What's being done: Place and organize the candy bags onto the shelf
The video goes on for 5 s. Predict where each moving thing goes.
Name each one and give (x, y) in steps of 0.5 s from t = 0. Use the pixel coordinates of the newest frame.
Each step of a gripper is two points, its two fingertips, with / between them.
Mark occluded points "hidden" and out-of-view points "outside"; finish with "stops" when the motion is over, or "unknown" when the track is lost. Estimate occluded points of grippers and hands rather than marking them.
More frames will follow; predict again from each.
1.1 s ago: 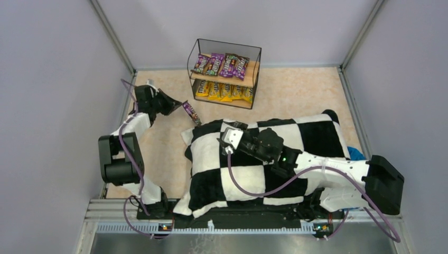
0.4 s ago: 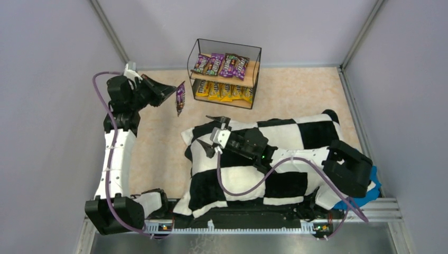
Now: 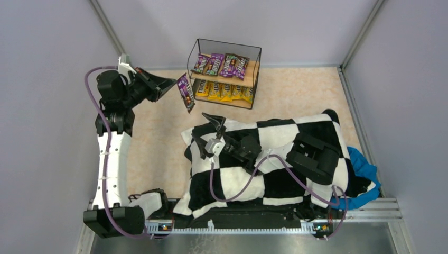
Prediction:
robot's right gripper: (191, 133)/(202, 113) (183, 113)/(198, 96) (181, 108)/(198, 91) (183, 105)/(198, 92) (186, 105)/(198, 94) (188, 104)/(199, 94) (181, 101)/(196, 88) (177, 105)/(196, 89) (177, 106)/(195, 90) (181, 101)/(196, 90) (185, 101)/(198, 91)

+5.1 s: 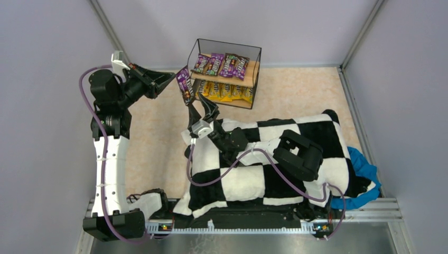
purple M&M's candy bag: (185, 85) (184, 87) (195, 85) (214, 68) (235, 41) (243, 50) (252, 57) (252, 64) (252, 65) hidden (251, 67)
robot's left gripper: (174, 73)/(174, 73) (174, 73)/(174, 73) (173, 85)/(177, 73) (159, 103)/(173, 95) (168, 121)/(184, 117) (170, 123)/(187, 121) (169, 122)/(187, 120) (169, 122)/(186, 121) (169, 122)/(187, 121) (171, 123)/(188, 122) (176, 89)/(190, 86)
robot's right gripper: (188, 100)/(197, 93) (189, 99)/(190, 99) (197, 100)/(198, 100) (226, 80)/(227, 79) (235, 53)/(236, 53) (239, 58)/(240, 57) (247, 60)/(248, 60) (246, 72)/(247, 71) (246, 74)/(250, 71) (238, 78)/(253, 68) (267, 87)/(292, 79)

